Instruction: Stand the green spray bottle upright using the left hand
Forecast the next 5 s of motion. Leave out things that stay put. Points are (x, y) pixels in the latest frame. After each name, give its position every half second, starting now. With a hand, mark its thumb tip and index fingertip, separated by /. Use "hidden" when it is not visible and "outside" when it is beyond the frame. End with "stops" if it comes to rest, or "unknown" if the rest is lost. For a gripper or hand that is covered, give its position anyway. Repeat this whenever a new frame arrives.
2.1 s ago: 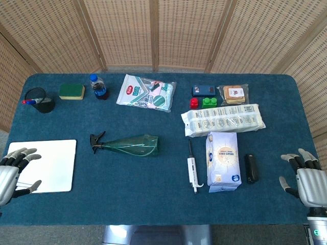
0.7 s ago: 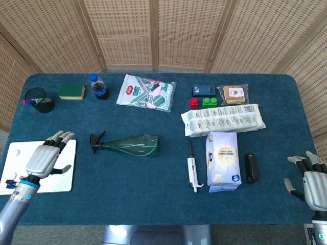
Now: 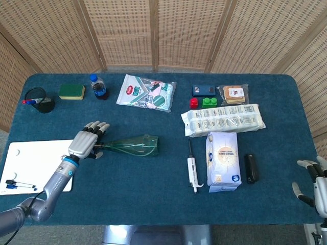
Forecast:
green spray bottle: (128, 145) (132, 144) (144, 136) (143, 136) (143, 136) (143, 136) (142, 136) (128, 135) (114, 136) (99, 135) (91, 132)
left hand: (102, 153)/(109, 125) (113, 147)/(122, 120) (126, 133)/(134, 106) (119, 137)/(129, 109) (125, 160)/(142, 131) (153, 166)/(174, 140) (162, 169)/(184, 145) (150, 172)/(171, 151) (127, 180)/(148, 159) (105, 181)/(124, 158) (94, 174)/(111, 149)
right hand: (294, 183)/(297, 162) (296, 185)/(301, 164) (302, 188)/(307, 166) (298, 186)/(303, 164) (297, 187)/(302, 165) (305, 190)/(312, 169) (310, 192)/(317, 171) (308, 191)/(316, 170) (304, 188)/(311, 167) (298, 186)/(304, 165) (296, 185)/(301, 164)

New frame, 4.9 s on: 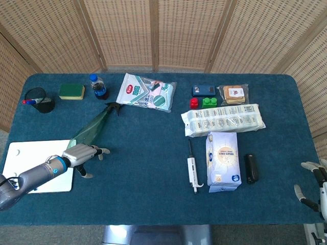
green spray bottle: (91, 132) (91, 133) (91, 133) (91, 133) (91, 133) (91, 133) (93, 133) (96, 135) (102, 139) (107, 148) (108, 153)
left hand: (92, 176)/(109, 152) (103, 166)/(117, 139) (93, 148)/(96, 119) (82, 142)/(79, 117) (85, 143)/(80, 119) (94, 144)/(87, 121) (95, 145)/(91, 122) (95, 147)/(95, 123) (96, 151)/(102, 129) (96, 158)/(108, 138) (94, 161)/(109, 141)

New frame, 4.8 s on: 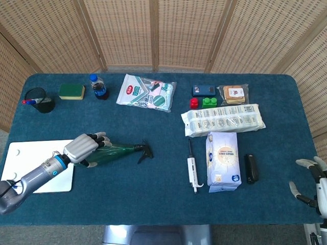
green spray bottle: (110, 154) (106, 152) (105, 152) (104, 152) (104, 152) (104, 152) (104, 152) (104, 150) (109, 143) (110, 135) (112, 131)
left hand: (97, 163)/(111, 145) (88, 157)/(106, 136) (94, 152)/(106, 130) (110, 157)/(118, 133) (118, 164)/(131, 143) (118, 165)/(130, 145) (117, 163)/(129, 145) (116, 161)/(127, 145) (119, 151)/(125, 134) (116, 138)/(115, 119) (115, 131)/(109, 110)
right hand: (291, 182)/(296, 161) (291, 182)/(297, 160) (291, 181)/(297, 159) (292, 181)/(299, 160) (297, 182)/(305, 161) (300, 183)/(308, 162) (303, 184)/(311, 162) (304, 183)/(313, 162) (299, 181)/(307, 160) (294, 180)/(301, 158) (293, 179)/(301, 157)

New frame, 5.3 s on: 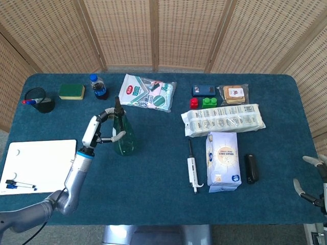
green spray bottle: (123, 131) (133, 136) (135, 143) (133, 148) (131, 149) (131, 153) (136, 157) stops
left hand: (125, 132)/(120, 111) (134, 140)/(130, 118) (135, 147)/(132, 125) (133, 148)/(133, 130) (131, 151)/(134, 133) (126, 152)/(131, 132) (117, 154)/(123, 127) (102, 153)/(107, 126) (82, 153)/(85, 129) (56, 164)/(53, 143) (32, 180)/(25, 159)
right hand: (295, 179)/(303, 158) (297, 180)/(306, 158) (297, 180)/(307, 158) (297, 180)/(307, 158) (298, 180)/(307, 158) (298, 180)/(307, 158) (297, 179)/(306, 158) (294, 178)/(303, 156) (291, 177)/(297, 154) (288, 174)/(292, 153) (286, 171)/(289, 151)

